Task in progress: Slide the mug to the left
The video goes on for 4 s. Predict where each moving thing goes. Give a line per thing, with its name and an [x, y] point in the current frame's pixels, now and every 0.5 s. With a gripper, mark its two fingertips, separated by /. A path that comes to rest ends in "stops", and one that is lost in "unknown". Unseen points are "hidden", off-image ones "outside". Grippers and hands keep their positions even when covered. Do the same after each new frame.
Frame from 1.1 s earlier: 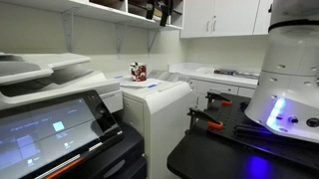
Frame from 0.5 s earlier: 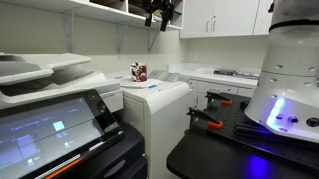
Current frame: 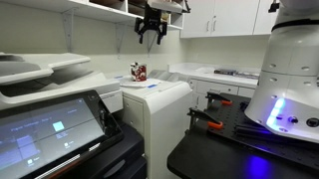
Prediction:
red and white patterned mug: [139, 73] [139, 73] [139, 73] [139, 73] [137, 72] [131, 74] [129, 75] [127, 75] [125, 76]
gripper: [157, 44]/[141, 43] [152, 59]/[136, 60] [150, 67]/[137, 68] [147, 70]/[142, 71] [145, 69]/[141, 69] [139, 69]/[136, 69] [134, 70]/[130, 70] [136, 71]/[128, 70] [138, 56]/[122, 54]

